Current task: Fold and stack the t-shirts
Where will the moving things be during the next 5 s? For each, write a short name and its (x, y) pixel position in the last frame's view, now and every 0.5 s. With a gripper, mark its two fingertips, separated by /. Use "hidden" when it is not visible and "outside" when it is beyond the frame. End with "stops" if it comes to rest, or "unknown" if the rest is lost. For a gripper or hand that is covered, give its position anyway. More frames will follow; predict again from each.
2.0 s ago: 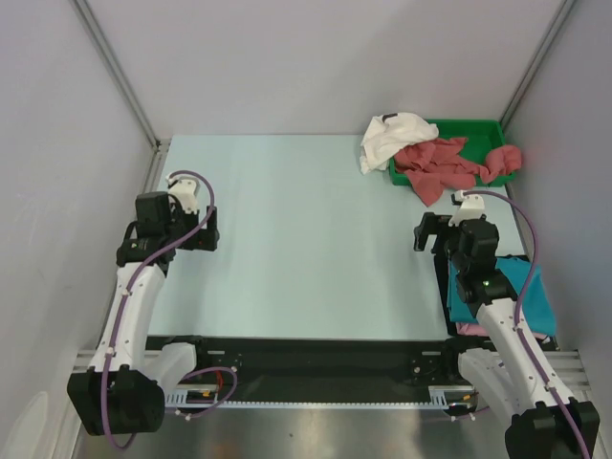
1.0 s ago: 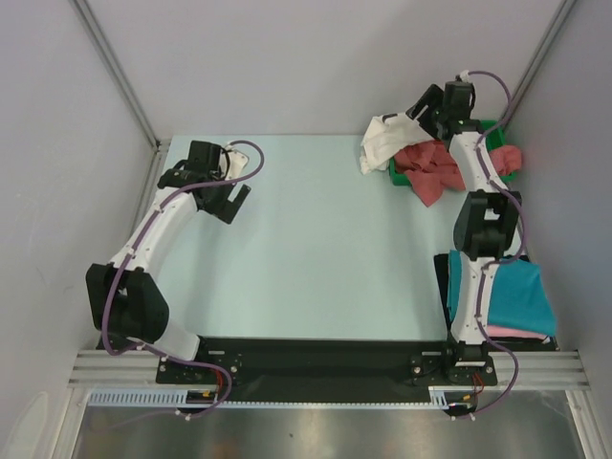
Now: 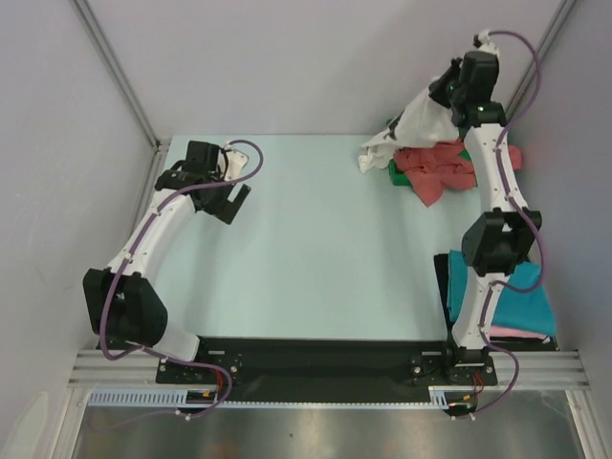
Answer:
white t-shirt with robot arm print: (414, 129) (365, 168) (288, 279) (294, 303) (294, 285) (293, 260) (292, 243) (295, 240) (317, 261) (328, 274) (328, 274)
robot's left gripper: (202, 198)/(230, 215) (187, 192)/(218, 208) (194, 191)/(225, 207) (245, 273)/(259, 299) (251, 262)/(251, 262) (228, 160)/(248, 176) (222, 254)/(234, 277) (230, 267)/(230, 267) (204, 248)/(204, 248) (224, 223)/(227, 230) (228, 236)/(233, 251)
robot's right gripper: (431, 86)/(431, 86) (334, 71)/(334, 71) (366, 164)/(366, 164) (393, 236)/(393, 236) (394, 235)/(394, 235) (371, 242)/(371, 242) (374, 238)/(374, 238) (381, 236)/(381, 236) (416, 215)/(416, 215) (394, 215)/(394, 215) (396, 216)/(396, 216)

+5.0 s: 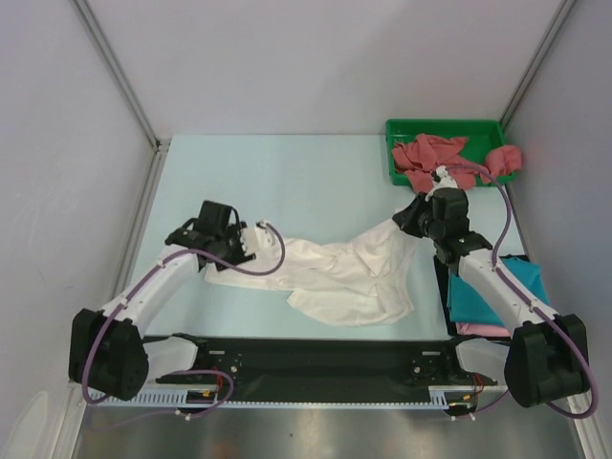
white t-shirt with robot arm print: (328, 274) (328, 274) (328, 269) (326, 209) (307, 166) (289, 98) (302, 202) (306, 218) (306, 222) (306, 222) (306, 213)
robot's left gripper: (228, 244)/(233, 259) (228, 272)/(229, 277) (218, 237)/(218, 237) (156, 156)/(156, 156) (150, 90)/(150, 90) (133, 88)/(133, 88) (190, 258)/(190, 258) (195, 271)/(195, 271) (197, 266)/(197, 266) (196, 264)/(196, 264) (194, 249)/(194, 249)
robot's right gripper: (396, 217)/(396, 217) (398, 222)/(398, 222) (415, 219)/(415, 219) (458, 163)/(458, 163) (387, 68)/(387, 68) (387, 50)/(387, 50) (386, 242)/(386, 242) (400, 255)/(412, 262) (386, 287)/(397, 291) (389, 290)/(395, 292) (393, 258)/(393, 258)

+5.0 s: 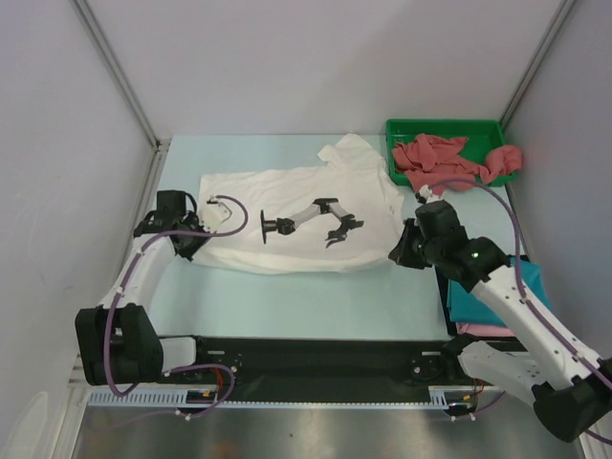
white t-shirt with robot arm print: (306, 212) (308, 211) (308, 211) (308, 212) (306, 209) (294, 178) (283, 146) (281, 164) (281, 197) (286, 238) (281, 226)
robot's left gripper: (194, 248)/(194, 248) (195, 235)/(195, 235) (199, 237)/(199, 237) (198, 236)/(198, 236) (178, 253)/(178, 253) (174, 275)/(174, 275) (152, 127)/(152, 127) (125, 73)/(125, 73) (152, 215)/(152, 215) (159, 285)/(159, 285) (167, 253)/(167, 253)
robot's right gripper: (393, 255)/(393, 255) (383, 223)/(391, 224) (386, 214)/(399, 216) (390, 231)/(391, 231) (406, 289)/(406, 289) (401, 309)/(401, 309) (377, 92)/(377, 92) (442, 41)/(442, 41) (403, 230)/(403, 230) (402, 306)/(402, 306) (372, 225)/(372, 225)

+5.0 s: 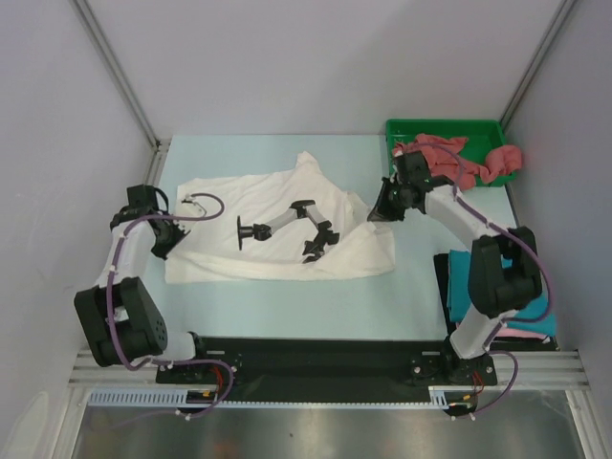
white t-shirt with robot arm print: (281, 226) (277, 218) (277, 218) (277, 218) (277, 218) (284, 220) (295, 235) (295, 235) (293, 237) (290, 246) (289, 252)
robot's left gripper: (167, 252)/(167, 252) (168, 239)/(168, 239) (164, 234)/(170, 238) (170, 242)/(179, 250) (183, 272)/(188, 278) (176, 277)/(176, 277) (179, 274)/(183, 281) (193, 261)/(196, 273) (186, 265)/(186, 265) (180, 292)/(180, 293) (158, 217)/(176, 235)
robot's right gripper: (370, 220)/(370, 220) (362, 191)/(362, 191) (358, 185)/(370, 189) (387, 224)/(404, 230) (383, 250)/(389, 253) (402, 256)/(402, 256) (409, 295)/(409, 295) (410, 291)/(410, 291) (416, 276)/(416, 276) (411, 296)/(419, 302) (396, 207)/(410, 212)

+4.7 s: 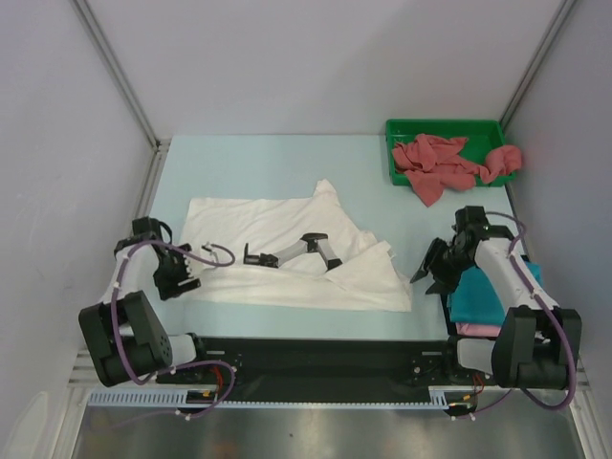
white t-shirt with robot arm print: (289, 252) (289, 252) (289, 252) (291, 251) (294, 246) (296, 244) (297, 244) stops
robot's left gripper: (172, 274)/(178, 296) (154, 203)/(177, 211) (175, 200)/(197, 200) (200, 209)/(200, 209) (194, 208)/(194, 208) (192, 207)/(192, 207) (197, 206)/(197, 207) (184, 195)/(201, 197) (187, 202)/(203, 204) (192, 204)/(202, 205) (201, 205)/(201, 205)
robot's right gripper: (412, 280)/(426, 290) (367, 208)/(383, 211) (361, 228)/(377, 229) (371, 230)/(371, 230) (399, 203)/(399, 203) (417, 222)/(417, 222) (400, 188)/(417, 193) (316, 165)/(335, 165) (321, 184)/(327, 184) (323, 184)/(323, 184) (347, 150)/(347, 150)

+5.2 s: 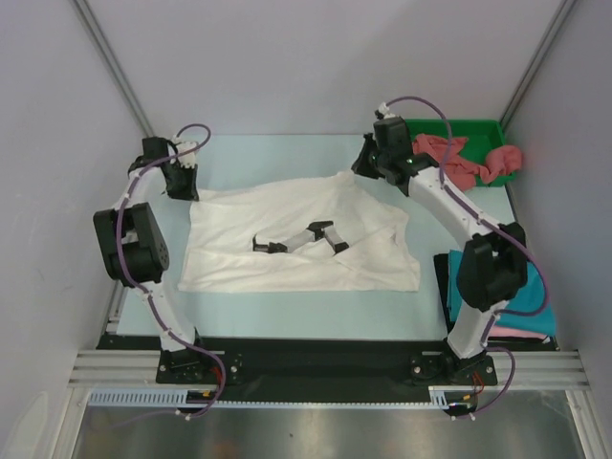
white t-shirt with robot arm print: (300, 237) (301, 252) stops
robot's left gripper: (198, 199)/(198, 199) (201, 211)/(201, 211) (202, 217)/(202, 217) (203, 219)/(203, 219) (203, 219)/(203, 219) (202, 218)/(202, 218) (199, 231)/(201, 233) (198, 223)/(203, 233) (208, 230)/(211, 239) (211, 239)/(211, 239) (207, 233)/(209, 238)
robot's right gripper: (355, 167)/(355, 167) (358, 265)/(369, 267) (349, 192)/(363, 193) (352, 218)/(366, 216) (356, 223)/(360, 222) (382, 216)/(382, 216) (410, 261)/(410, 261) (406, 261)/(406, 261) (405, 258)/(405, 258) stops

